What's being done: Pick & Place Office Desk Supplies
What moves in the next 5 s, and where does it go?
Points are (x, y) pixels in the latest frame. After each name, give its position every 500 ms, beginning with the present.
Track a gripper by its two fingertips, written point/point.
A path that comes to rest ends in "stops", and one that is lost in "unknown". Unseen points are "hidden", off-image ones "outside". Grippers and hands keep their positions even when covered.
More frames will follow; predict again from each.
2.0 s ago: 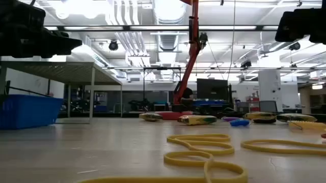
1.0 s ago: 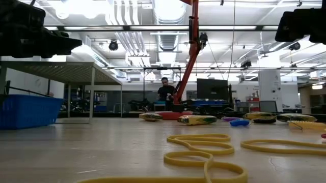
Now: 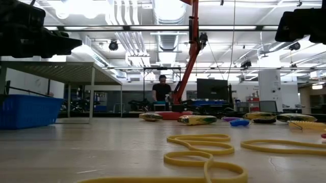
robot's right gripper: (294, 13)/(285, 15) (294, 13)/(285, 15) (294, 13)/(285, 15) (294, 13)/(285, 15) (294, 12)/(285, 16) outside/(307, 1) outside (279, 30)/(272, 34) (268, 49)/(262, 52) (258, 56)/(253, 60) (243, 41)/(238, 45)

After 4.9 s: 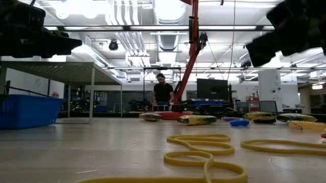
robot's right gripper: (250, 41)/(244, 45) (220, 52)/(217, 56) (194, 60)/(192, 64) (184, 74)/(183, 78) (185, 81)/(184, 85) (185, 82)/(184, 85) (186, 83)/(184, 85) (185, 82)/(184, 85) (192, 64)/(189, 69) (193, 55)/(188, 63) (190, 80)/(183, 84)

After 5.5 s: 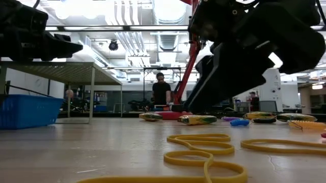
yellow rubber band: (201, 144) (201, 144) (201, 144) (202, 144) (202, 144) (202, 144) (202, 144) (202, 144) (202, 144) (202, 143) (182, 124)
robot's right gripper: (192, 113)/(187, 112) (204, 144)/(196, 136) (205, 145)/(198, 140) (199, 142)/(199, 141) (174, 103)/(174, 103) (186, 111)/(186, 111) (201, 124)/(198, 122) (204, 140)/(200, 136) (206, 141)/(205, 141) (193, 128)/(193, 128) (155, 78)/(155, 78)

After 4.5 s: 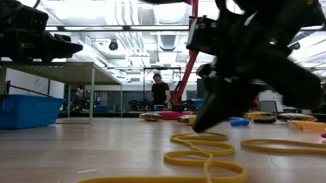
yellow rubber band: (202, 143) (182, 124) (112, 85) (98, 37) (71, 140) (69, 144) stops
robot's right gripper: (193, 128)/(193, 128) (155, 78)/(155, 78) (118, 17)/(118, 17) outside outside outside outside outside outside (207, 24)/(207, 24) (232, 22)/(232, 22)

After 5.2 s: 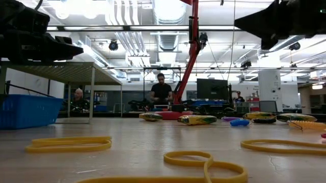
robot's left gripper: (82, 51)/(81, 51) (82, 52)/(82, 52) (82, 52)/(82, 52) (82, 52)/(82, 52) (82, 52)/(82, 52) (82, 52)/(82, 52) (81, 49)/(80, 48) (90, 47)/(89, 46) (89, 34)/(88, 33) (75, 27)/(72, 23) (83, 73)/(66, 62)
robot's right gripper: (234, 23)/(234, 23) (248, 25)/(248, 25) (251, 19)/(251, 19) (253, 41)/(253, 41) (253, 45)/(253, 45) stops

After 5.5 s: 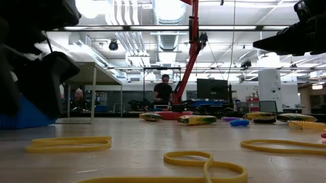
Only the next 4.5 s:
yellow rubber band: (69, 144) (69, 144) (70, 144) (71, 139) (71, 119) (64, 83) (7, 32) hidden hidden hidden
robot's left gripper: (59, 118)/(18, 115) (74, 133)/(41, 139) (73, 143)/(48, 152) (62, 147)/(62, 147) (68, 101)/(68, 101) (57, 64)/(57, 64) outside outside outside outside

